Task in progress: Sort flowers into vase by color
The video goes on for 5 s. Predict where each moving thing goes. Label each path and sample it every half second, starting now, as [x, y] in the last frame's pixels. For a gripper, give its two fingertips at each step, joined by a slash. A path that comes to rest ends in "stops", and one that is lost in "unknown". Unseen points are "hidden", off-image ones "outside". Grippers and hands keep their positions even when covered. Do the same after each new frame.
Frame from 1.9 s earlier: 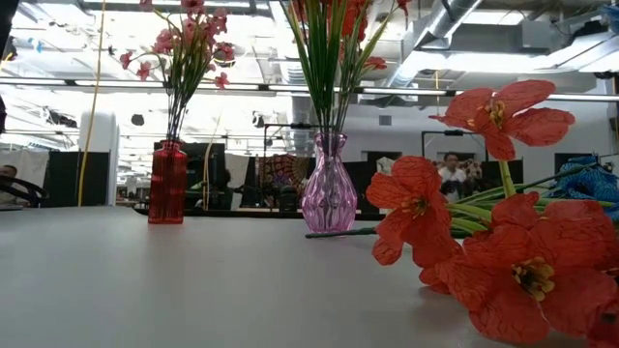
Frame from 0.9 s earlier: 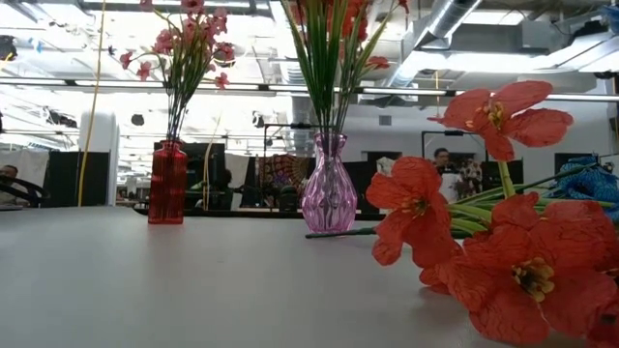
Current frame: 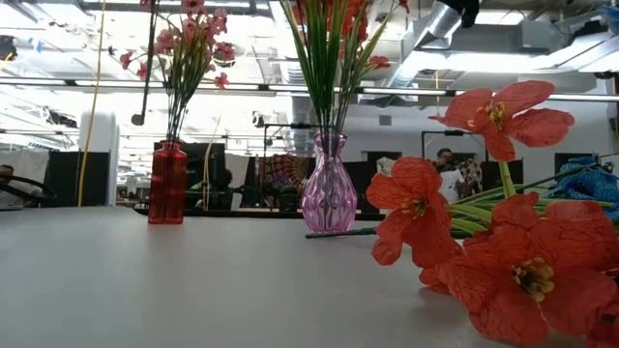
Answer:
pink flower bunch: [152, 15] [148, 17] [143, 19] [149, 23] [152, 23] [159, 25] [165, 28] [167, 29] [172, 26] [174, 26] [180, 30]
robot's left gripper: outside [163, 20]/[163, 20] [160, 11]/[161, 11] [165, 16]/[166, 16] [168, 15]/[168, 15] [174, 13]/[174, 13] [180, 21]/[180, 21] [181, 22]/[182, 22] [187, 19]/[188, 19] [189, 18]/[190, 18] [200, 30]/[200, 30]
robot's right gripper: outside outside outside outside/[399, 18] [398, 5]/[398, 24] stops

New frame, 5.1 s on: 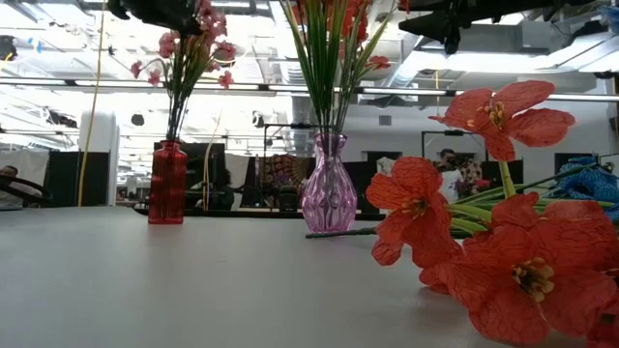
pink flower bunch: [181, 31] [180, 32] [177, 36] [171, 41] [167, 44] [168, 45] [173, 47] [179, 55] [183, 61] [190, 68] [194, 70]
pink flower bunch: [187, 73] [187, 73] [186, 73] [185, 72] [185, 72] [193, 72] [203, 73] stops
red glass vase: [167, 184] [167, 184] [167, 183] [167, 183] [168, 183] [172, 183] [181, 183] stops
robot's left gripper: [201, 32]/[202, 32] [198, 32]/[198, 32] [191, 37]/[192, 37] [187, 46]/[187, 46] [182, 59]/[182, 59] [185, 57]/[186, 57] [189, 66]/[190, 66] [188, 82]/[189, 82] [184, 84]/[193, 82] [176, 74]/[185, 66] [154, 70]/[158, 61]

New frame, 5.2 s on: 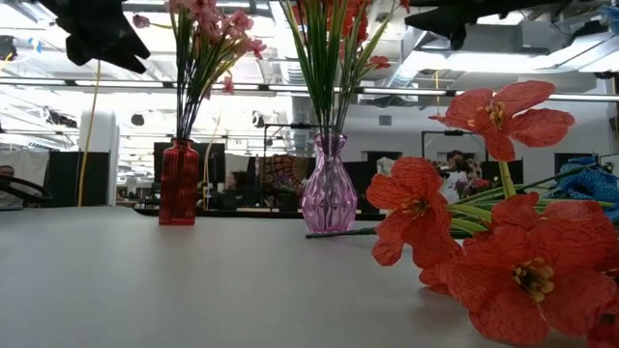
blue flower bunch: [508, 206] [508, 206] [508, 206] [508, 206] [508, 206] [507, 206] [503, 208] [500, 209] [496, 183] [491, 142] [477, 117]
robot's left gripper: [144, 70]/[148, 58] [161, 55]/[164, 44] [194, 48]/[195, 33] [201, 54]/[202, 37] [201, 54]/[201, 37] [201, 54]/[202, 36] [201, 55]/[202, 37] [201, 55]/[202, 37] [204, 49]/[205, 30] outside outside
robot's right gripper: [405, 1]/[405, 20] outside/[425, 9] outside/[433, 16] [441, 51]/[432, 82] [466, 114]/[457, 146] [482, 180]/[472, 204] [492, 219]/[482, 238] [483, 220]/[480, 226] [485, 209]/[484, 213] [435, 115]/[434, 122] [423, 95]/[424, 102]

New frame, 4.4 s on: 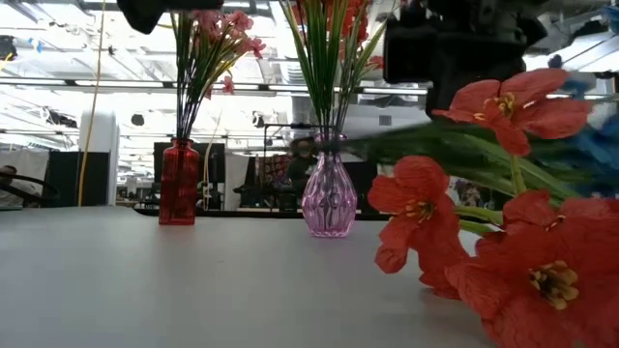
blue flower bunch: [493, 147] [480, 122] [469, 99] [469, 85] [445, 34] [425, 22] [418, 20] [425, 28] [347, 9] [299, 4] hidden
robot's left gripper: [224, 0]/outside outside [360, 29]/[373, 15] [369, 64]/[382, 56] [365, 77]/[375, 71] [366, 78]/[374, 72] [371, 74]/[371, 74] [374, 71]/[374, 71] [397, 24]/[397, 24] outside outside
robot's right gripper: [446, 131]/[445, 137] [423, 95]/[423, 102] [425, 90]/[427, 98] [417, 81]/[421, 89] [397, 38]/[402, 45] outside/[379, 7] outside/[381, 7] outside/[384, 18] outside outside outside

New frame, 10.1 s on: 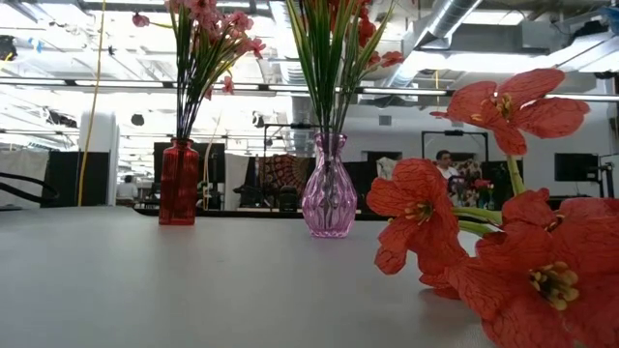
blue flower bunch: hidden hidden [600, 21] [580, 14] [571, 15] hidden hidden hidden hidden hidden hidden

